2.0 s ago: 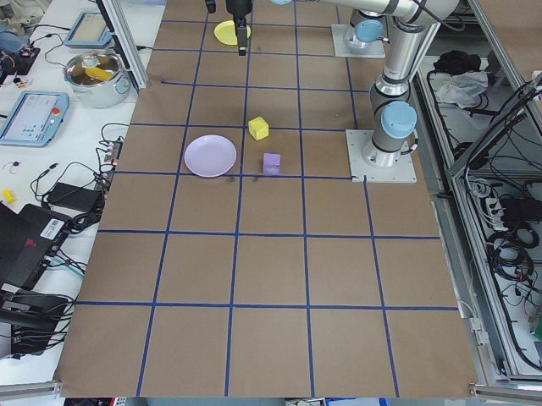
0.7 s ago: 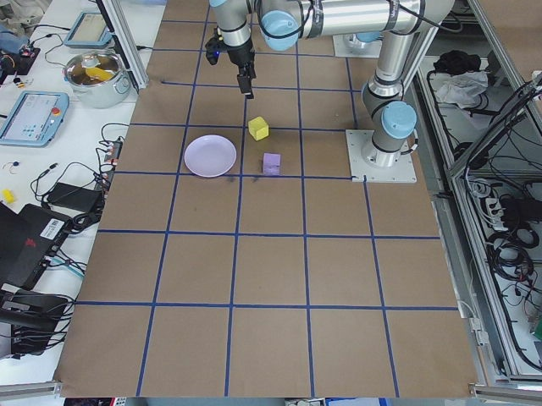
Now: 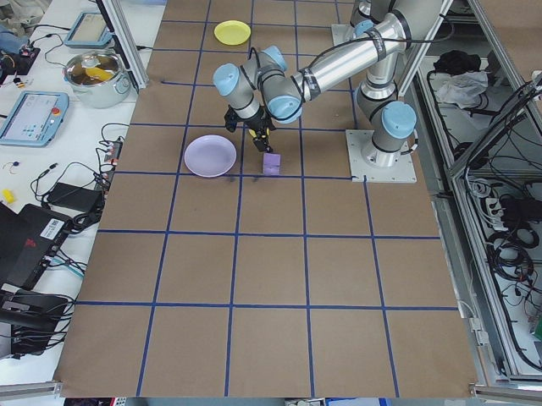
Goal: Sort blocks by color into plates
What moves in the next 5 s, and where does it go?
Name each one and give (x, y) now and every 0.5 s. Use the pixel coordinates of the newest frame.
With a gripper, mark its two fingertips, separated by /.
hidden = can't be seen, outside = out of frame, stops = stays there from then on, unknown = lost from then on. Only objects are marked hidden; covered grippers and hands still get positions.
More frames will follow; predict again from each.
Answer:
purple block: (271, 164) (271, 164) (271, 164) (271, 164) (271, 164) (271, 164) (271, 164) (271, 164) (254, 159) (232, 152) (211, 146)
robot's left gripper: (270, 151)/(273, 131) (273, 164)/(275, 145) (270, 169)/(273, 150) (269, 171)/(272, 153) (264, 175)/(266, 158) (265, 174)/(267, 156) (267, 171)/(268, 160) (267, 166)/(267, 165) (259, 163)/(260, 162) (227, 144)/(228, 142) (205, 146)/(207, 140)

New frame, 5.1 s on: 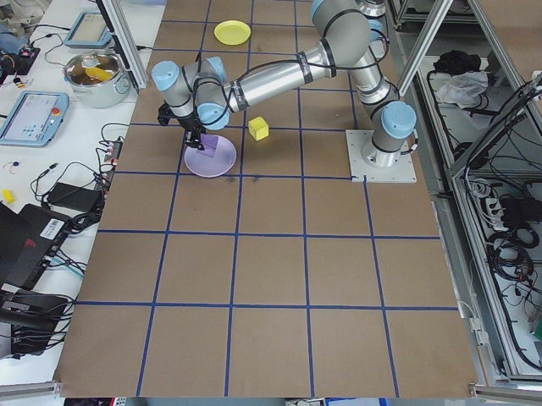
robot's left gripper: (202, 148)/(205, 140) (194, 154)/(201, 136) (193, 151)/(200, 134) (200, 121)/(203, 106) (227, 130)/(225, 112) (240, 138)/(234, 121) (256, 134)/(245, 119) (258, 132)/(247, 118) (257, 131)/(246, 117) (260, 135)/(250, 122) (261, 134)/(256, 128)

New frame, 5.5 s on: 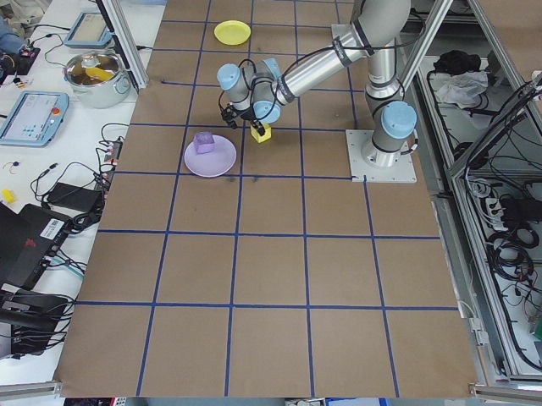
yellow block: (261, 130) (260, 130) (260, 130) (260, 130) (260, 123) (262, 101) (263, 79) (266, 69) (270, 63) stops
robot's left gripper: (261, 135)/(257, 129) (261, 134)/(256, 128) (260, 134)/(256, 128) (260, 133)/(256, 127) (260, 133)/(255, 126) (260, 116)/(256, 108) (264, 76)/(261, 67) (271, 62)/(269, 53) (271, 66)/(269, 58) (268, 71)/(267, 63) (266, 72)/(265, 63)

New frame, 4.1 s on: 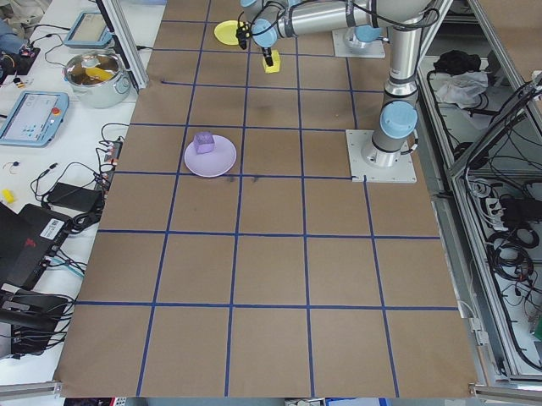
yellow block: (271, 62) (269, 64) (268, 65) (267, 66) (267, 63) (267, 63) (265, 65) (263, 69) (261, 73) stops
robot's left gripper: (270, 67)/(268, 59) (267, 72)/(266, 64) (266, 71)/(265, 63) (266, 70)/(265, 60) (266, 68)/(264, 57) (266, 67)/(264, 56) (266, 70)/(264, 56) (268, 72)/(266, 56) (264, 69)/(262, 53) (253, 69)/(253, 52) (247, 77)/(249, 61)
robot's right gripper: outside outside outside outside outside outside outside outside outside outside (254, 8)/outside

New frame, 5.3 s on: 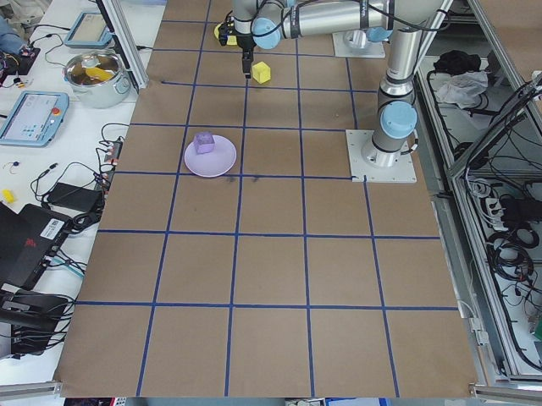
yellow block: (261, 73) (261, 73) (261, 73) (261, 73) (261, 73) (261, 73) (261, 73) hidden hidden (232, 9) (233, 19)
robot's right gripper: (258, 33)/(251, 23) (260, 53)/(251, 44) (262, 63)/(252, 54) (265, 71)/(254, 62) (266, 75)/(256, 67) (262, 75)/(262, 75) (259, 71)/(259, 71) (246, 38)/(246, 38) (237, 13)/(237, 13) (230, 13)/(230, 13) (233, 28)/(230, 19)

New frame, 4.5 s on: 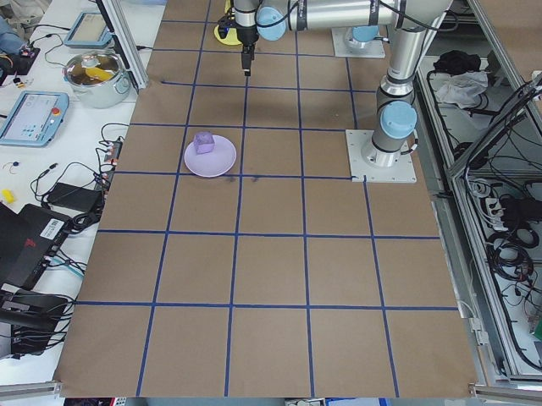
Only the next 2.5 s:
yellow block: (232, 8) (233, 18) (233, 28) (234, 33) stops
robot's right gripper: (231, 13)/(231, 13) (232, 27)/(230, 20) (235, 30)/(231, 20) (235, 13)/(231, 2) outside outside

